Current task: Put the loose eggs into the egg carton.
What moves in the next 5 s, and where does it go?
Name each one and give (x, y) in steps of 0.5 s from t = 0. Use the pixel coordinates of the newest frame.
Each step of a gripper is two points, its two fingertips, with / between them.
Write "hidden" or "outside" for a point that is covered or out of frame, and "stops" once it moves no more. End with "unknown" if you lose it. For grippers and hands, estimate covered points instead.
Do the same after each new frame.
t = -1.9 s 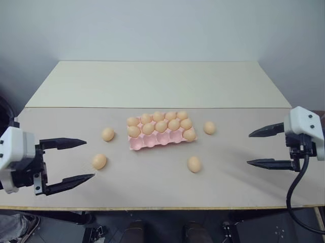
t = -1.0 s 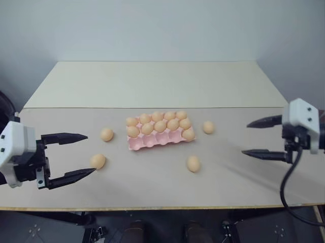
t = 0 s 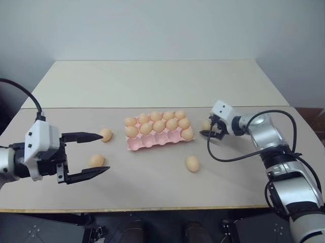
light brown egg: (208, 127) (201, 116) (186, 111) (174, 135) (177, 135) (175, 135) (175, 135) (175, 135) (175, 135) (175, 135) hidden
light brown egg: (192, 164) (192, 164) (192, 164) (192, 164) (196, 165) (193, 164) (193, 164) (194, 163) (194, 162) (177, 133) (160, 129)
left gripper: (104, 137)/(111, 167) (102, 141)/(108, 171) (96, 146)/(101, 175) (92, 145)/(96, 175) (97, 142)/(102, 172) (97, 143)/(102, 173) (98, 144)/(102, 174) (100, 144)/(104, 174) (102, 144)/(106, 174) (100, 145)/(105, 174) (93, 152)/(100, 180)
right gripper: (208, 118)/(199, 132) (201, 108)/(192, 122) (184, 103)/(177, 116) (175, 116)/(166, 135) (199, 123)/(191, 144) (234, 144)/(231, 170) (228, 147)/(224, 171) (211, 151)/(206, 169) (194, 154)/(187, 168) (180, 123)/(170, 137) (160, 121)/(153, 136)

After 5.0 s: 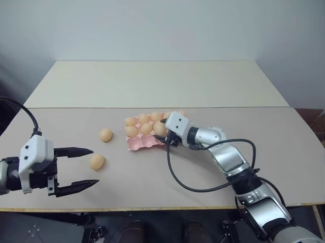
light brown egg: (160, 129) (162, 138) (162, 138) (162, 138) (162, 138) (163, 138) stops
light brown egg: (97, 162) (97, 162) (98, 162) (98, 161) (98, 161) (108, 155) (127, 144) (145, 132) (151, 139) stops
left gripper: (93, 152)/(100, 180) (93, 152)/(100, 180) (88, 152)/(98, 175) (84, 151)/(97, 170) (95, 153)/(108, 166) (109, 147)/(120, 159) (127, 136)/(137, 148) (146, 125)/(155, 137) (148, 114)/(157, 130) (106, 124)/(118, 141) (94, 125)/(109, 137)
right gripper: (160, 121)/(153, 136) (165, 115)/(155, 135) (187, 132)/(182, 155) (205, 145)/(202, 169) (207, 143)/(202, 165) (207, 141)/(200, 164) (206, 139)/(197, 163) (204, 138)/(194, 162) (205, 136)/(194, 161) (207, 138)/(199, 165) (207, 135)/(199, 161)

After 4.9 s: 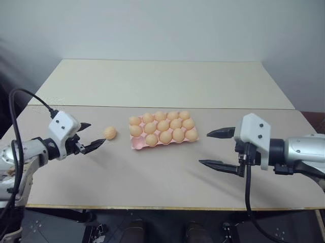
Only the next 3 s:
light brown egg: (110, 133) (110, 133) (109, 133) (118, 129) (131, 135) (137, 141) (137, 142)
left gripper: (91, 125)/(106, 139) (103, 127)/(119, 130) (105, 129)/(117, 133) (114, 125)/(126, 132) (130, 124)/(138, 137) (117, 128)/(125, 146) (86, 133)/(96, 154)
right gripper: (206, 135)/(199, 160) (208, 135)/(200, 161) (210, 135)/(200, 160) (211, 134)/(200, 158) (211, 135)/(200, 158) (216, 136)/(205, 160) (225, 136)/(215, 160)

